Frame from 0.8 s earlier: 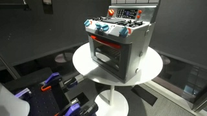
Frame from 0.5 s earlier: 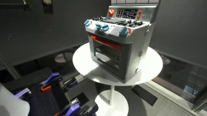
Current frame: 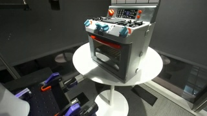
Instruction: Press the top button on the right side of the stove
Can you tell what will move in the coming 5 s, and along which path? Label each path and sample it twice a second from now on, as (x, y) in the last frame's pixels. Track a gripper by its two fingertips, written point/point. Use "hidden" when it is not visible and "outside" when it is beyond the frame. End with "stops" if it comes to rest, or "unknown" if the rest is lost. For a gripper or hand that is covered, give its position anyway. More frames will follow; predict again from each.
black robot gripper: (54, 9)/(57, 10) outside outside outside (130, 3)/(143, 3) (131, 3)/(144, 3) (134, 3)/(147, 3) (135, 6)/(147, 8) (136, 11)/(147, 14) (137, 12)/(147, 16) (137, 13)/(147, 17)

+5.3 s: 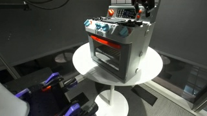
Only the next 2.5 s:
black robot gripper: (137, 13)/(147, 17) (138, 13)/(148, 17) (138, 13)/(148, 17) (137, 13)/(148, 16) (133, 11)/(144, 14) (122, 10)/(136, 11)

